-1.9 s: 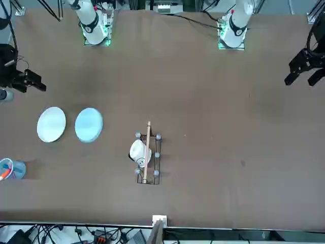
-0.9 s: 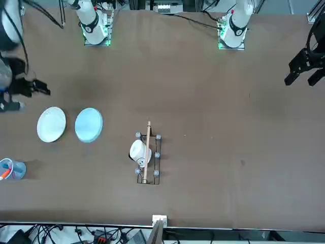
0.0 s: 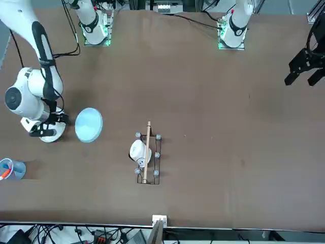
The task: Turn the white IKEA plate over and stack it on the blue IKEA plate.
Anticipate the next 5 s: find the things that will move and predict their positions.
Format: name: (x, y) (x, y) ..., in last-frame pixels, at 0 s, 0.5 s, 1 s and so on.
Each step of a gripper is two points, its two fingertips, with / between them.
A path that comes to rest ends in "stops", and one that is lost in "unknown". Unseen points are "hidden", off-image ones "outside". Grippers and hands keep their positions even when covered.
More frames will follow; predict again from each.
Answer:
white plate: (51, 125) (51, 125) (51, 124) (50, 123) (49, 120) (56, 111) (68, 106) (80, 103) (91, 100) (97, 100) (97, 100)
left gripper: (68, 119)/(62, 120) (71, 121)/(64, 121) (69, 118)/(65, 119) (68, 118)/(65, 119) (65, 115)/(63, 116) (68, 106)/(65, 108) (72, 98)/(71, 101) (77, 92)/(77, 96) (82, 86)/(83, 91) (85, 86)/(86, 91) (85, 88)/(87, 93)

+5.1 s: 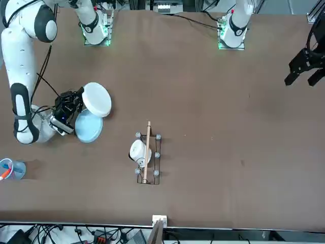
white plate: (96, 100) (96, 105) (95, 110) (92, 111) (90, 114) (88, 116) (86, 119) (87, 123) (88, 125) stops
left gripper: (85, 88)/(87, 93) (86, 93)/(87, 98) (86, 98)/(86, 102) (82, 100)/(83, 105) (78, 103)/(79, 111) (73, 106)/(75, 117) (69, 108)/(71, 122) (64, 117)/(65, 133) (56, 124)/(55, 137) (49, 123)/(46, 131) (41, 122)/(38, 125)

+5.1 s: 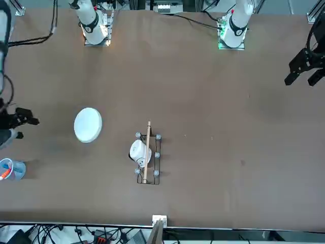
left gripper: (39, 122)/(36, 124) (60, 117)/(53, 117) (80, 112)/(71, 110) (88, 113)/(80, 111) (92, 115)/(84, 112) (90, 115)/(83, 113) (77, 112)/(71, 111) (63, 108)/(60, 108) (52, 105)/(49, 106) (44, 102)/(42, 103) (43, 100)/(41, 102)

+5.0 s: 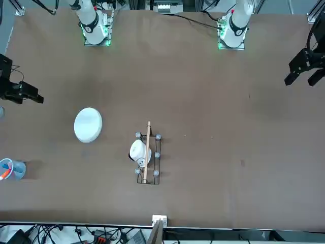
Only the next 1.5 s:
left gripper: (43, 100)/(41, 102) (45, 101)/(43, 102) (45, 100)/(43, 101) (46, 88)/(44, 90)

